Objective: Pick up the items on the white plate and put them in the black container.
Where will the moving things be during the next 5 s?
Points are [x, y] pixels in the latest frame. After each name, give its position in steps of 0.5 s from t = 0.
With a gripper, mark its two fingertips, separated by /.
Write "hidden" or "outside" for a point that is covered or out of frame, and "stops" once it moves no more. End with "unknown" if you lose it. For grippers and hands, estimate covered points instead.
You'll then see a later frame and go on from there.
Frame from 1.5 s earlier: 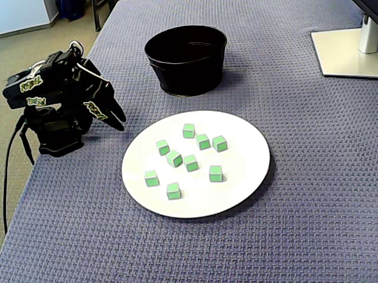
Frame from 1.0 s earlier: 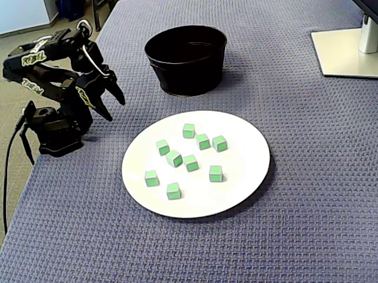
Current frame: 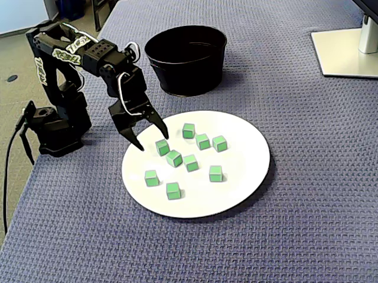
green cube: [162, 147] [160, 148] [158, 148] [163, 107] [181, 27] [191, 23] [191, 57] hidden hidden hidden hidden
gripper: [142, 152]/[156, 148] [151, 157]/[165, 152] [152, 158]/[157, 156] [153, 139]/[155, 138] [183, 7]/[183, 4] [199, 42]/[200, 40] [190, 70]/[192, 65] [187, 20]/[193, 7] [178, 73]/[194, 66] [182, 115]/[199, 117] [172, 126]/[187, 130]

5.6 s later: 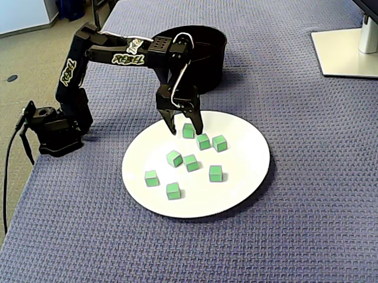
green cube: [188, 131] [188, 104] [188, 60] hidden [190, 35] [195, 57] stops
gripper: [173, 135]/[186, 139] [176, 133]/[178, 133] [183, 91]/[184, 91] outside [193, 58]/[194, 56] [190, 63]/[195, 53] [182, 16]/[192, 1] [130, 113]/[146, 108] [128, 165]/[144, 164] [134, 181]/[149, 181] [140, 188]/[150, 188]

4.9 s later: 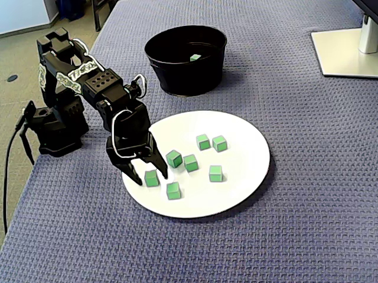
green cube: [152, 178] [146, 168] [150, 92] [171, 15] [183, 44] [183, 61] [180, 65] stops
gripper: [140, 187]/[153, 187] [144, 189]/[146, 189] [139, 110]/[141, 109] outside [190, 51]/[191, 50] [184, 63]/[187, 58] [172, 26]/[180, 15] [156, 116]/[174, 107] [156, 152]/[174, 144] [161, 171]/[177, 162] [168, 174]/[184, 164]

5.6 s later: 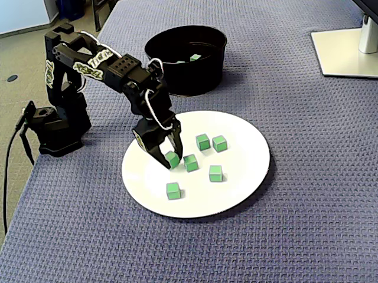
green cube: [171, 160] [176, 103] [180, 46] [185, 54] hidden hidden hidden hidden hidden hidden hidden
green cube: [203, 141] [203, 141] [203, 141] [203, 141] [203, 141] [203, 141] [203, 141] [203, 141] [202, 142] [197, 144] [191, 61]
gripper: [170, 170]/[172, 169] [183, 32]/[184, 29] [181, 0]/outside [187, 62]/[187, 60] [182, 35]/[188, 21] [184, 45]/[201, 25] [188, 123]/[209, 115] [187, 142]/[207, 137] [187, 150]/[205, 145] [190, 152]/[193, 151] [193, 90]/[195, 89]

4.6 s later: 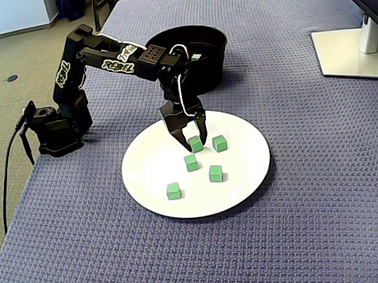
green cube: [196, 144] [190, 40] [169, 11] [179, 44] [185, 64] stops
gripper: [190, 152]/[192, 151] [188, 44]/[190, 42] [173, 21]/[174, 20] [183, 65]/[186, 53] [183, 63]/[197, 48] [168, 156]/[185, 150] [179, 171]/[195, 166] [182, 171]/[191, 168] [181, 162]/[183, 161] outside [181, 38]/[182, 37]

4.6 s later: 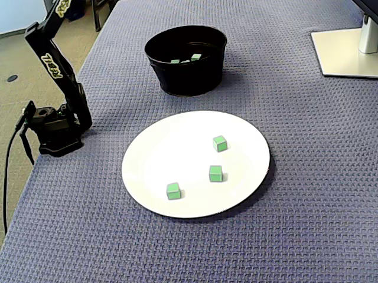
green cube: [220, 143] [220, 143] [220, 143] [220, 143] [220, 143] [220, 143] [220, 143] [215, 144] [203, 116] [165, 5] [184, 42]
gripper: outside [183, 50]/[183, 49] [180, 58]/[185, 47] [184, 27]/[195, 11] [200, 109]/[218, 96] [202, 141]/[221, 134] [206, 149]/[222, 144] [209, 150]/[214, 148] [199, 125]/[201, 124] [164, 13]/[165, 11] [183, 51]/[184, 50]

